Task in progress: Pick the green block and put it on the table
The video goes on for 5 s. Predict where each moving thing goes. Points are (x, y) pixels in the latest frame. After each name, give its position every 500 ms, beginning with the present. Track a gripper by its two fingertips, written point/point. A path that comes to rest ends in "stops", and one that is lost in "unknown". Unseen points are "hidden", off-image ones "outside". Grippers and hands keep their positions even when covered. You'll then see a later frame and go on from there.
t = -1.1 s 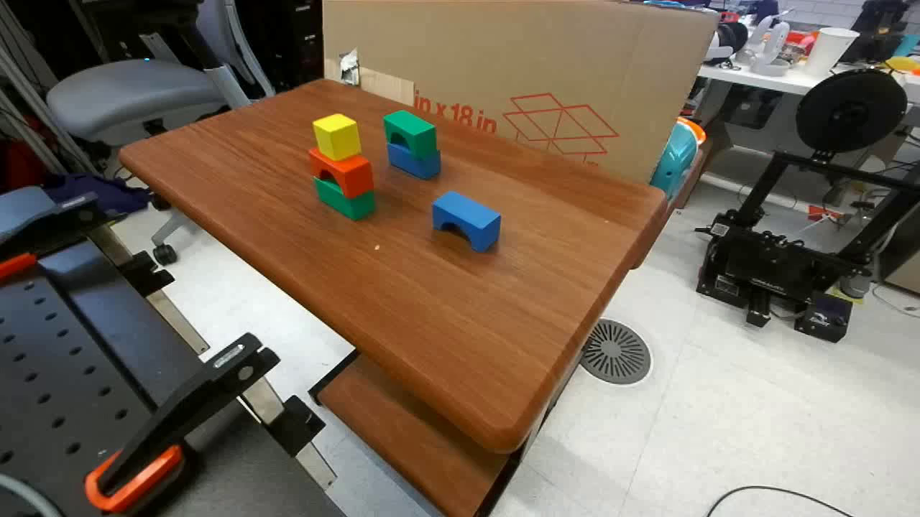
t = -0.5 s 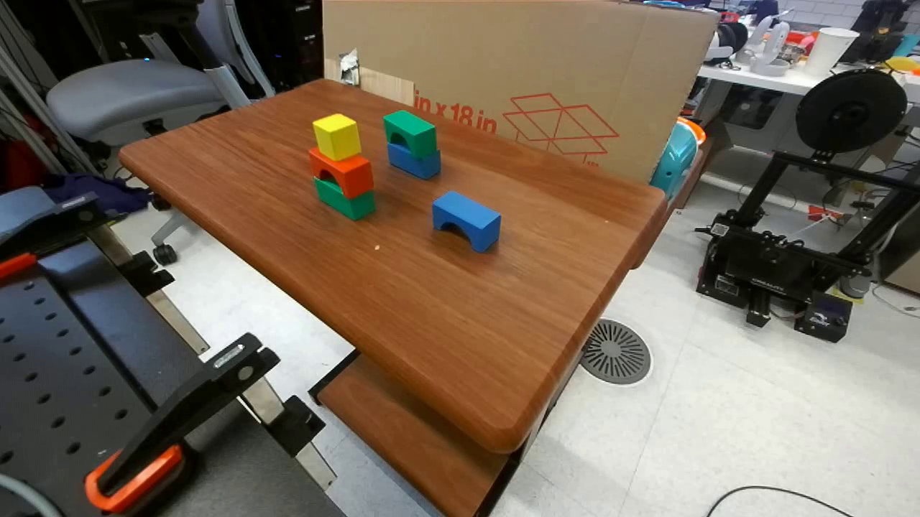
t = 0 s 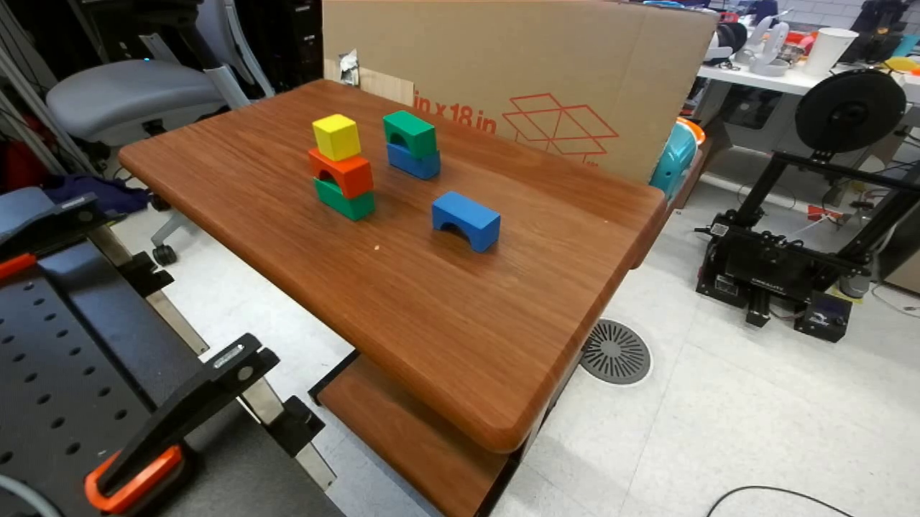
green arch block: (410, 134) (410, 134) (410, 134) (410, 134) (410, 134) (410, 134) (410, 134) (410, 134) (411, 134) (399, 117) (356, 99)
gripper: outside outside outside (385, 22)/outside (412, 63)/(350, 37) (423, 89)/(366, 65) (424, 109)/(373, 87) (432, 133)/(384, 111) (425, 146)/(390, 128) (423, 131)/(391, 116) (363, 104)/(332, 92)

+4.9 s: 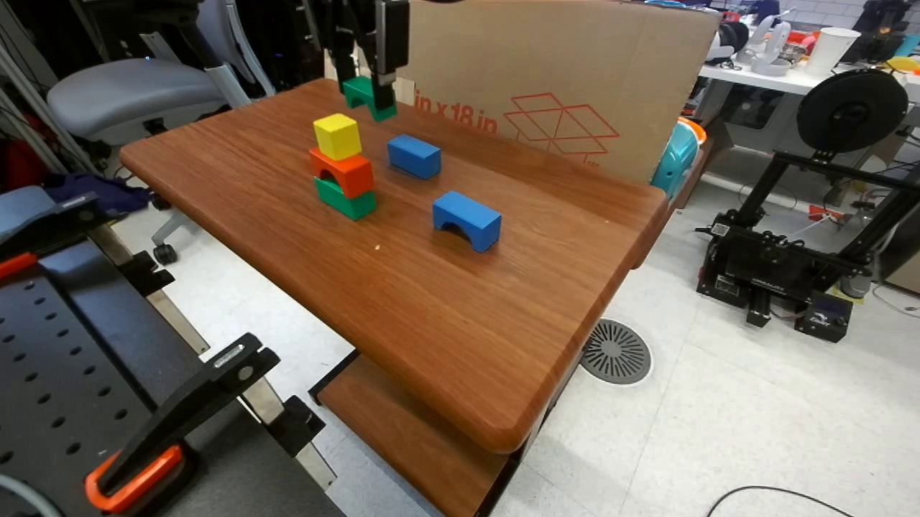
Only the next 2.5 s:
green arch block: (369, 99) (321, 98) (312, 124) (316, 133) (312, 139) (312, 139)
gripper: (381, 108)/(350, 95) (334, 105)/(302, 94) (326, 131)/(296, 119) (329, 140)/(299, 128) (339, 135)/(295, 119) (342, 87)/(294, 73)

